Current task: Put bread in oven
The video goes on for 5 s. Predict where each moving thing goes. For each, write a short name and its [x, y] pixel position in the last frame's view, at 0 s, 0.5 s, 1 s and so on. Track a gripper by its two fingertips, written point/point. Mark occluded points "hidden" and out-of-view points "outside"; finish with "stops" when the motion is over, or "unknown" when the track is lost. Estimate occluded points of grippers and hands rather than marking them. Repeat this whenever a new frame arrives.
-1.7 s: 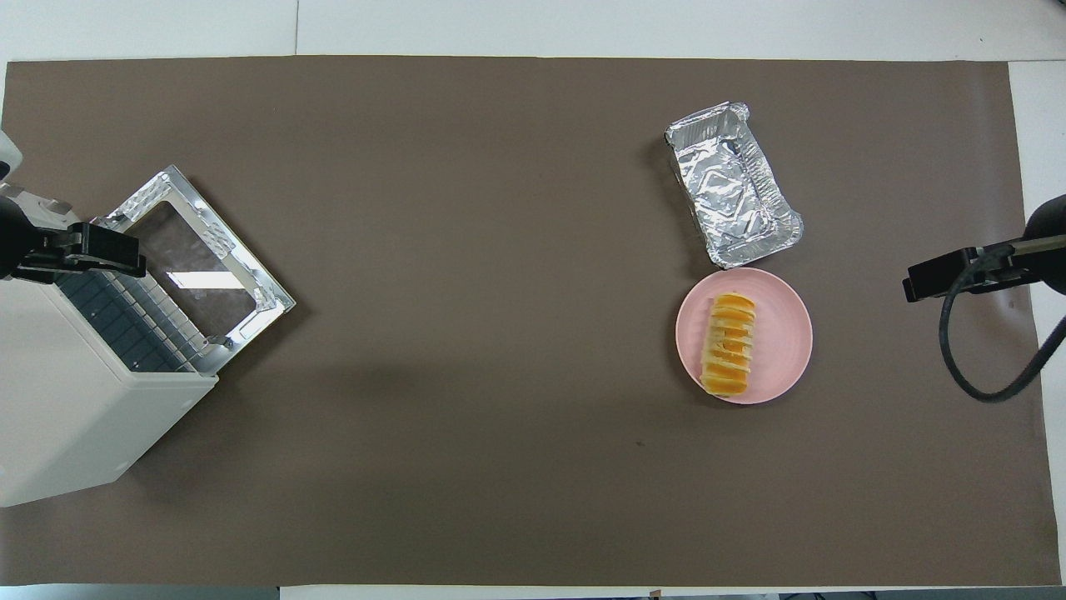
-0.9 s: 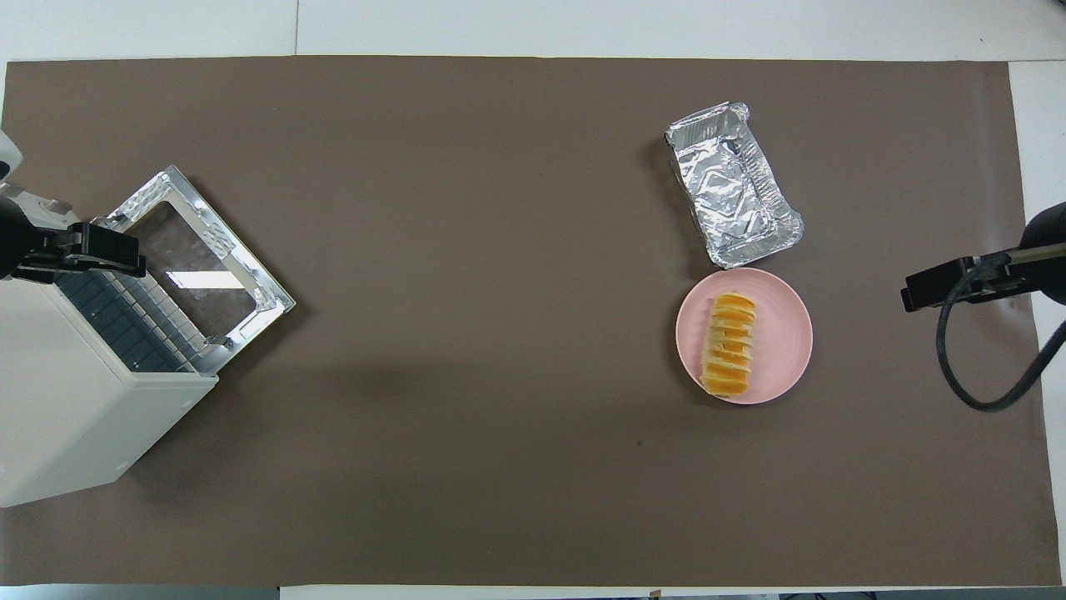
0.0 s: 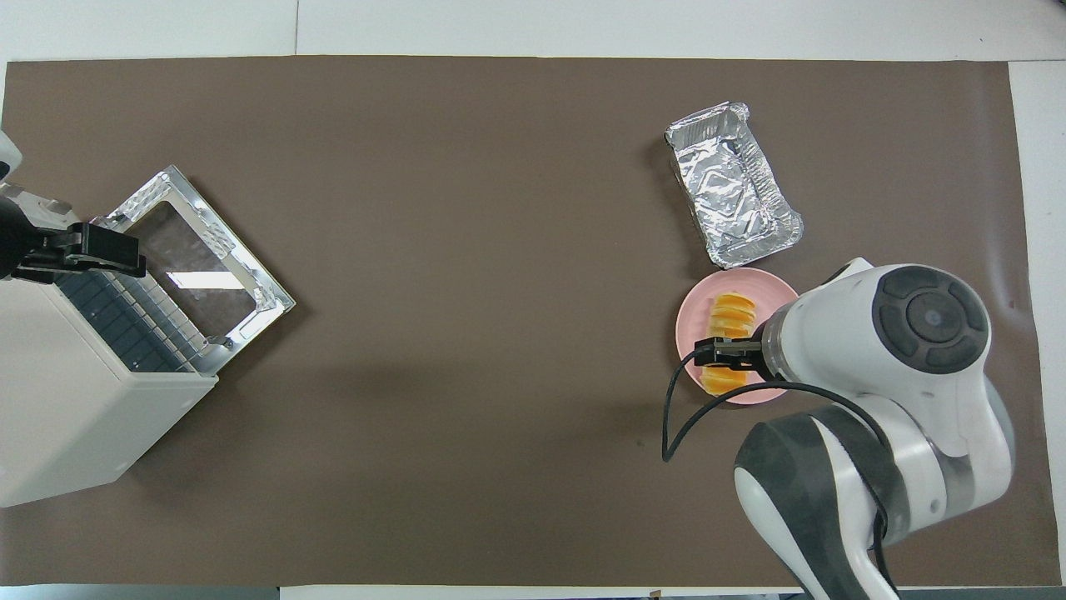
ridged golden bread loaf: [728, 345] [728, 345] [728, 345] [729, 343] [734, 327] [742, 287] [735, 236] [722, 208] [726, 199] stops
robot's right gripper: [776, 365]/[707, 361] [760, 366]/[699, 363] [757, 349]/[699, 345] [746, 347]/[706, 344] [737, 336]/[726, 336] [748, 282]/[739, 283] [740, 226]/[731, 228] [722, 202]/[715, 205] [737, 194]/[729, 197] [742, 192]/[721, 202] [771, 181]/[718, 203]

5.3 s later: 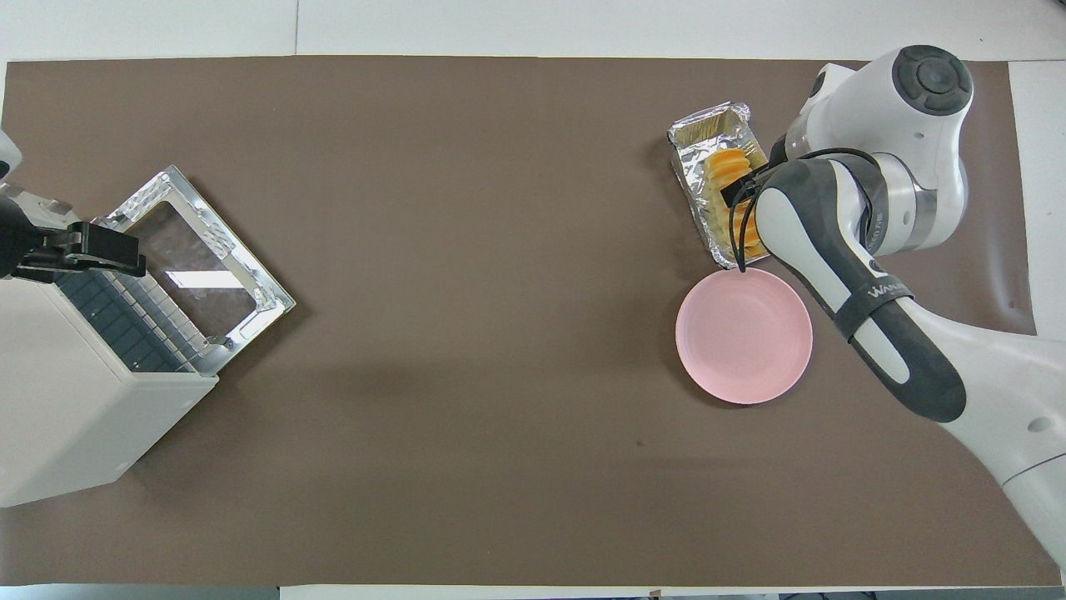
ridged golden bread loaf: [735, 200] [735, 200] [735, 201] [735, 206] [714, 217] [567, 246] [452, 324] [467, 328] [471, 332] [471, 332] hidden
aluminium foil tray: [733, 183] [733, 183] [732, 184] [731, 189] [710, 202] [557, 229] [440, 303] [454, 311] stops
robot's left gripper: [134, 264]/[46, 271] [134, 264]/[46, 271] [134, 264]/[46, 271] [134, 264]/[46, 271] [134, 264]/[46, 271] [134, 264]/[46, 271] [135, 264]/[47, 271] [136, 264]/[48, 271] [139, 266]/[51, 273] [258, 270]/[175, 276] [443, 289]/[372, 302]
robot's right gripper: [789, 163]/[739, 189] [801, 155]/[758, 184] [773, 179]/[759, 186] [760, 189]/[759, 189] [754, 197]/[753, 197] [593, 235]/[592, 235] [487, 314]/[486, 314] [500, 318]/[498, 318] [533, 310]/[496, 308] [637, 277]/[571, 269] [753, 275]/[681, 283]

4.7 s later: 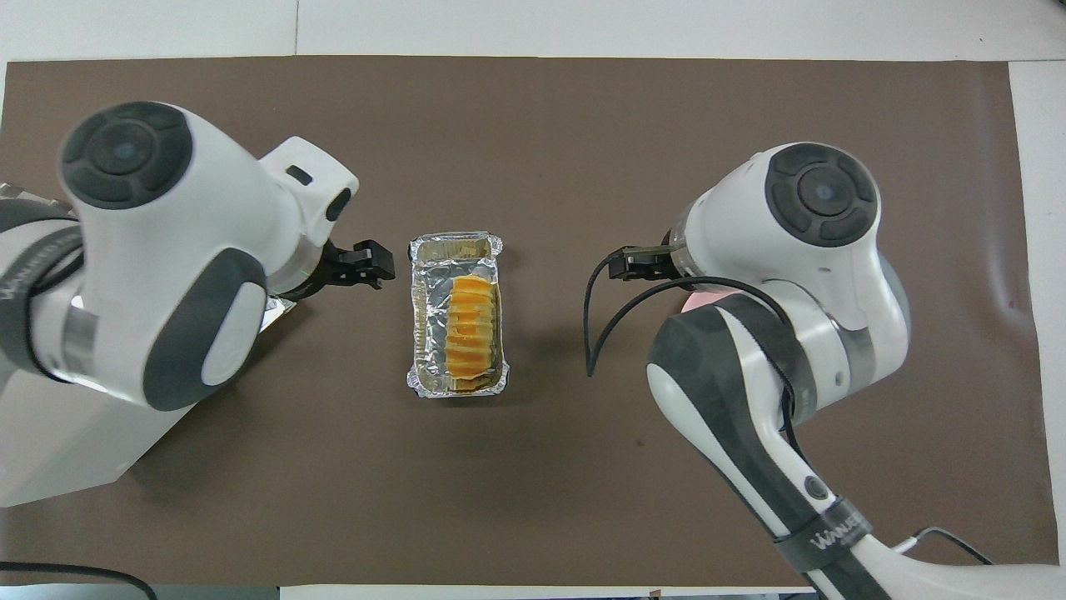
ridged golden bread loaf: [471, 332] hidden hidden [471, 332] [471, 332] [471, 332] [469, 326] [442, 304] [333, 262] [224, 245] [205, 252]
aluminium foil tray: [456, 315] [456, 315] [456, 315] [456, 315] [456, 315] [456, 315] [452, 313] [419, 293] [309, 253] [204, 248] [180, 258]
robot's left gripper: [363, 277]/[286, 289] [477, 302]/[407, 313] [530, 320]/[466, 329] [532, 315]/[478, 321] [527, 317]/[482, 322] [524, 322]/[486, 326] [508, 327]/[505, 328] [470, 297]/[469, 297] [351, 224]/[350, 225] [234, 210]/[233, 211] [225, 218]/[224, 218]
robot's right gripper: [689, 271]/[619, 271] [801, 296]/[726, 308] [911, 340]/[827, 345] [990, 298]/[902, 295] [1005, 297]/[912, 300] [1011, 286]/[917, 290] [1015, 271]/[921, 276] [1014, 265]/[920, 271] [1015, 274]/[921, 279] stops

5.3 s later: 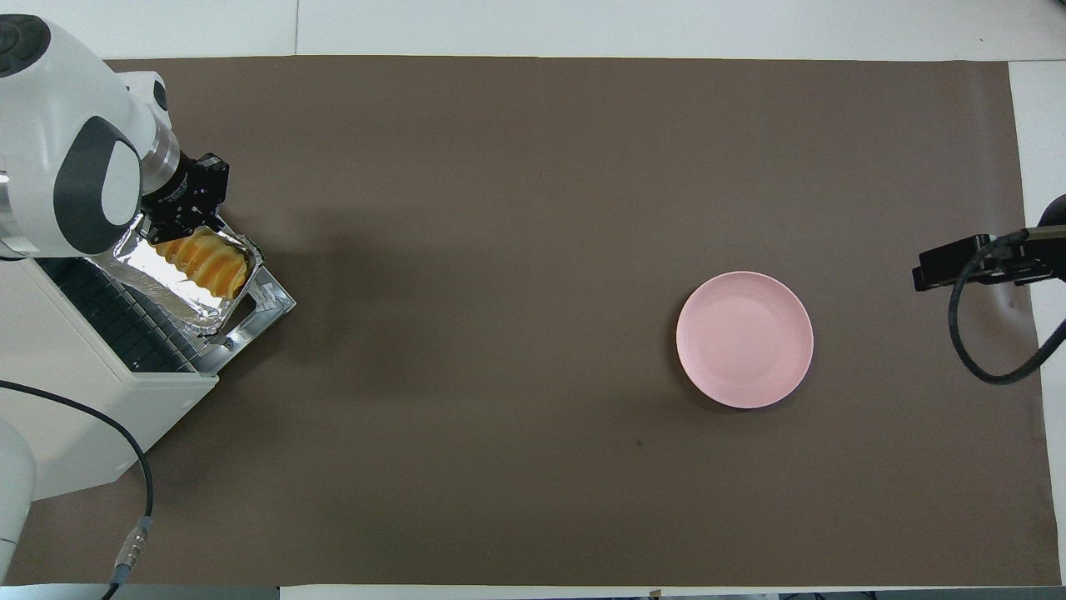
ridged golden bread loaf: [197, 257] [151, 268] [131, 282] [129, 294] [131, 299] [132, 306] stops
aluminium foil tray: [172, 263] [126, 276] [110, 284] [110, 289] stops
robot's left gripper: [213, 223]/[212, 224] [168, 234]/[167, 235] [142, 251]/[140, 252] [150, 266]/[148, 267] [151, 272]/[150, 272] [149, 280]/[148, 281] [147, 286]/[146, 287] [163, 270]/[123, 295] [176, 249]/[113, 288] [183, 216]/[116, 254] [95, 208]/[11, 240]

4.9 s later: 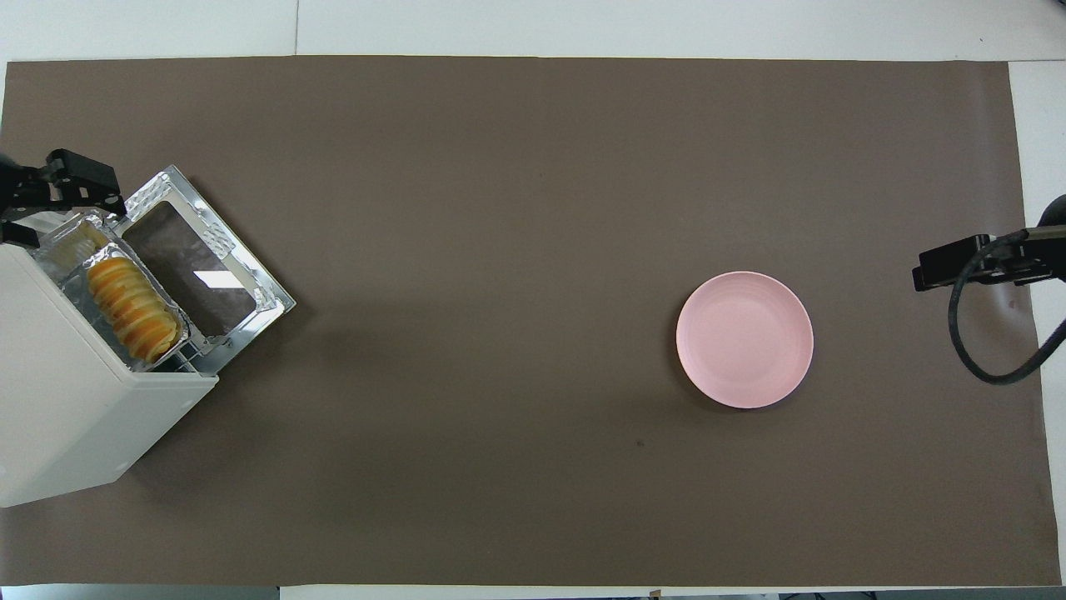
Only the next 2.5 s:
robot's left gripper: [112, 205]/[31, 237] [69, 214]/outside [78, 226]/outside [116, 240]/[28, 260] [130, 259]/[41, 265] [132, 265]/[44, 265]

